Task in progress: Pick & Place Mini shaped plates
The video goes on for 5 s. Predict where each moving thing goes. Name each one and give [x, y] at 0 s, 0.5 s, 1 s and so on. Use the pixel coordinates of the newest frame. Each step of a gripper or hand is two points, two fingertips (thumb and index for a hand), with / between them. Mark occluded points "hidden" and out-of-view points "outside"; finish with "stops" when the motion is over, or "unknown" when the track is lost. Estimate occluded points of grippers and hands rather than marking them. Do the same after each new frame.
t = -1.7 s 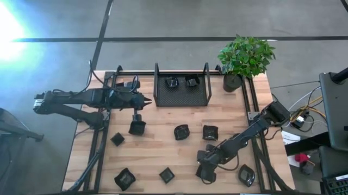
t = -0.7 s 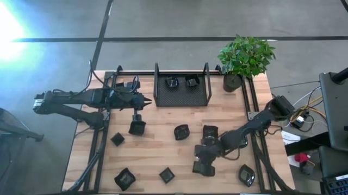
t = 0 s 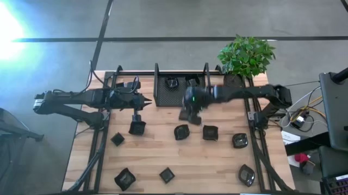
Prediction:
small square black plate: [184, 115] [183, 109] [183, 104] [183, 99] stops
robot's left gripper: [151, 100]/[151, 102] [152, 100]/[152, 102] [152, 100]/[152, 102] [152, 100]/[152, 102] [152, 100]/[152, 102] [152, 100]/[152, 102] [152, 100]/[152, 102] [152, 100]/[152, 102] [147, 103]/[147, 105] [142, 109]/[142, 110] [140, 117]/[140, 118]
robot's right gripper: [185, 112]/[185, 112] [187, 91]/[187, 91] [184, 92]/[184, 92] [182, 96]/[182, 96] [182, 96]/[182, 96] [183, 94]/[183, 94] [182, 95]/[182, 93] [181, 94]/[181, 91] [182, 90]/[182, 87] [187, 95]/[187, 93] [189, 96]/[189, 94]

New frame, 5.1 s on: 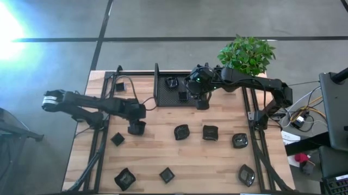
wavy square black plate: [137, 128] [137, 128] [138, 127] [143, 124] [148, 121] [158, 106] [167, 92] [169, 89] [170, 87] [170, 85] [173, 86]
robot's left gripper: [139, 118]/[139, 119] [139, 120]/[139, 122] [139, 122]/[139, 123] [139, 122]/[139, 122] [146, 118]/[146, 118] [155, 101]/[155, 101] [160, 86]/[160, 86] [163, 85]/[163, 85] [163, 83]/[163, 83] [164, 82]/[164, 82] [167, 83]/[167, 83]
robot's right gripper: [189, 96]/[189, 94] [189, 96]/[189, 94] [190, 96]/[189, 94] [190, 96]/[189, 95] [190, 97]/[190, 95] [190, 97]/[190, 95] [190, 96]/[189, 95] [185, 94]/[185, 92] [178, 89]/[178, 84] [178, 86]/[178, 81] [178, 83]/[178, 81]

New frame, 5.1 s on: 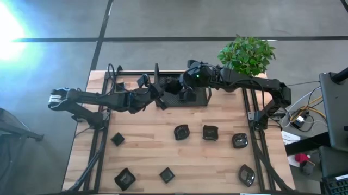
wavy square black plate: [173, 87] [175, 84] [183, 75] [190, 69] [191, 69] [193, 70] [193, 72] [193, 74] stops
robot's left gripper: [168, 84]/[168, 84] [167, 83]/[168, 84] [161, 79]/[163, 81] [158, 79]/[160, 81] [156, 79]/[157, 81] stops
robot's right gripper: [179, 81]/[179, 81] [179, 81]/[179, 81] [190, 71]/[190, 71] [198, 69]/[198, 69] [197, 70]/[197, 69] [199, 70]/[199, 70] [197, 69]/[197, 69] stops

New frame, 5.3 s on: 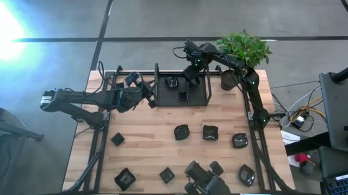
robot's left gripper: [155, 80]/[156, 82] [155, 80]/[156, 83] [155, 80]/[156, 82] [155, 80]/[156, 83] [155, 80]/[156, 82] [155, 80]/[156, 82] [155, 80]/[156, 82] [155, 80]/[156, 82] [153, 79]/[155, 82] [147, 79]/[149, 81] [140, 91]/[141, 94]
robot's right gripper: [195, 72]/[195, 72] [195, 73]/[195, 73] [196, 74]/[196, 74] [195, 74]/[195, 74] [195, 74]/[195, 74] [194, 75]/[194, 75] [194, 75]/[194, 75] [193, 76]/[195, 74] [193, 69]/[194, 68] [192, 67]/[193, 67] [192, 80]/[192, 79]

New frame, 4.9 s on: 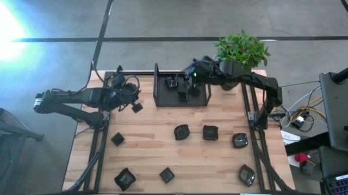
leaf-shaped black plate: [182, 132] [182, 132] [182, 132] [182, 132] [182, 132] [182, 132] [182, 132] [182, 132] [182, 133] [182, 136] [181, 123]
robot's left gripper: [140, 88]/[141, 90] [137, 115]/[137, 117] [135, 142]/[134, 144] [143, 142]/[142, 144] [160, 130]/[161, 132] [171, 124]/[172, 126] [173, 125]/[175, 126] [175, 126]/[177, 128] [176, 129]/[177, 131] [177, 132]/[177, 132] [178, 121]/[178, 121]
robot's right gripper: [192, 77]/[192, 76] [194, 94]/[194, 94] [200, 101]/[200, 101] [199, 107]/[200, 106] [199, 116]/[199, 115] [200, 120]/[200, 119] [201, 124]/[201, 123] stops

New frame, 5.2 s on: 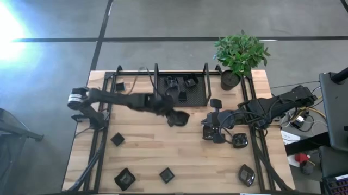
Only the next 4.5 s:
leaf-shaped black plate: [181, 119] [175, 87] [173, 80] [172, 78] [172, 79] [172, 80] [172, 81] stops
hand on the left: outside outside outside [139, 192]/[148, 183] [140, 190]/[150, 181] [142, 189]/[152, 178] [143, 188]/[154, 177] [144, 188]/[155, 176] [144, 188]/[156, 177] [150, 194]/[158, 190]
robot's left gripper: [176, 111]/[176, 111] [170, 79]/[170, 79] [169, 70]/[169, 70] [171, 70]/[171, 70] [171, 74]/[171, 74] [171, 74]/[171, 74] [170, 75]/[170, 75] [170, 74]/[170, 75] [170, 73]/[170, 74] [174, 71]/[174, 72]

